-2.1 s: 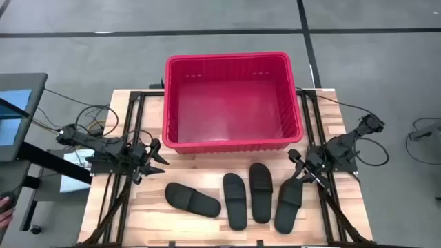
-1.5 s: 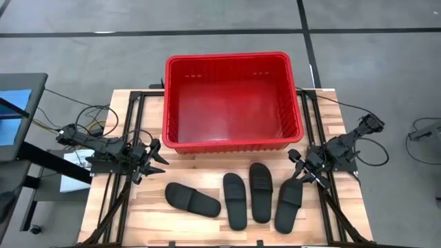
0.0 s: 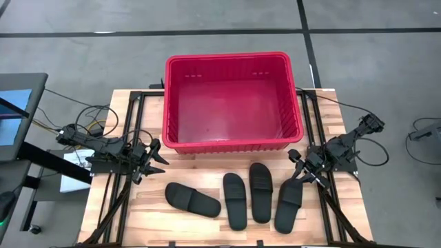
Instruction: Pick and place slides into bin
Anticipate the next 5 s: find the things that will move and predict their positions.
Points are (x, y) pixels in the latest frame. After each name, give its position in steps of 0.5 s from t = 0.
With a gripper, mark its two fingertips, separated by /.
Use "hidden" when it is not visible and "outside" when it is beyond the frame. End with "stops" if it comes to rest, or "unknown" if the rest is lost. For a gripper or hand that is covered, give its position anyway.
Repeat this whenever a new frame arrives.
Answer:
robot's left gripper: (169, 165)/(165, 172) (169, 165)/(165, 172) (169, 165)/(165, 172) (169, 162)/(166, 169) (167, 164)/(164, 168) (163, 183)/(163, 185) (163, 189)/(164, 191) (167, 188)/(168, 190) (169, 188)/(171, 190) (168, 186)/(169, 188) (163, 184)/(165, 186)

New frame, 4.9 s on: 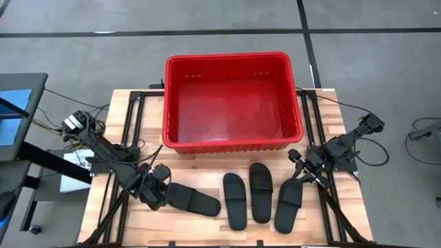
black slide sandal: (193, 200) (193, 200) (191, 200) (191, 205) (191, 208) (191, 209) (192, 212) (195, 220) (196, 210) (197, 194) (197, 176)
robot's left gripper: (163, 184)/(165, 186) (166, 188)/(168, 190) (166, 188)/(168, 190) (168, 186)/(171, 189) (171, 184)/(175, 188) (173, 187)/(174, 187) (175, 189)/(175, 189) (179, 195)/(179, 195) (179, 183)/(179, 183) (184, 172)/(184, 172) (181, 156)/(181, 156)

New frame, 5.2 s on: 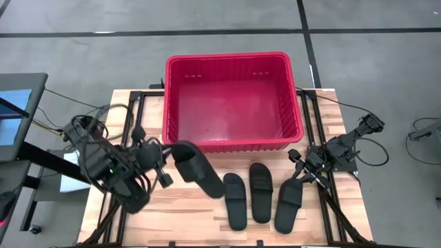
black slide sandal: (198, 169) (187, 138) (174, 112) (173, 90) (186, 84) (189, 97) (187, 112) (189, 115) stops
robot's left gripper: (177, 144)/(177, 144) (164, 114)/(164, 114) (148, 86)/(148, 87) (155, 68)/(155, 68) (175, 58)/(175, 58) (183, 70)/(183, 70) (186, 87)/(186, 87) (187, 88)/(187, 88) (189, 91)/(189, 91) stops

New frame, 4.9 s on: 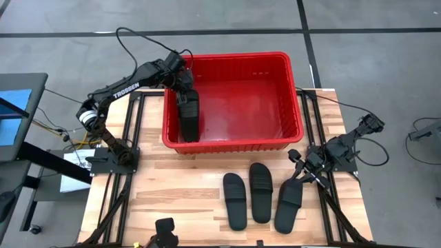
robot's left gripper: (190, 89)/(190, 90) (189, 87)/(190, 91) (188, 75)/(190, 79) (188, 74)/(188, 79) (158, 97)/(157, 102) (147, 108)/(145, 112) (144, 129)/(140, 134) (154, 140)/(152, 144) (146, 166)/(143, 169) (148, 189)/(145, 192) (163, 211)/(161, 215)

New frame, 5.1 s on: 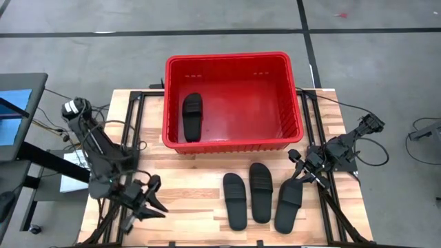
robot's left gripper: (168, 212)/(166, 216) (209, 208)/(208, 212) (234, 210)/(234, 214) (233, 216)/(234, 219) (249, 231)/(249, 235) (248, 226)/(248, 229) (240, 229)/(240, 235) (240, 222)/(240, 233) (243, 225)/(243, 236) (238, 226)/(237, 237) (237, 222)/(238, 231)

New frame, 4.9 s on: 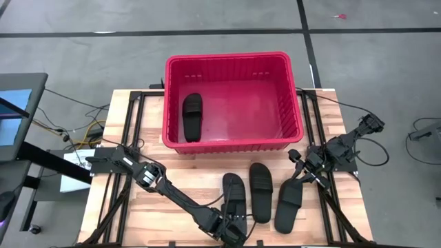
black slide sandal: (235, 201) (234, 202) (235, 206) (236, 220) (241, 236) (229, 216) (212, 164) (207, 122) (220, 97) (220, 90) (211, 103)
robot's left gripper: (237, 223)/(237, 233) (237, 227)/(237, 227) (239, 234)/(239, 234) (240, 241)/(240, 241) outside (215, 247)/(215, 247) (188, 188)/(188, 188) (192, 140)/(192, 140) (212, 111)/(212, 111) (217, 102)/(217, 102) (209, 114)/(209, 114)

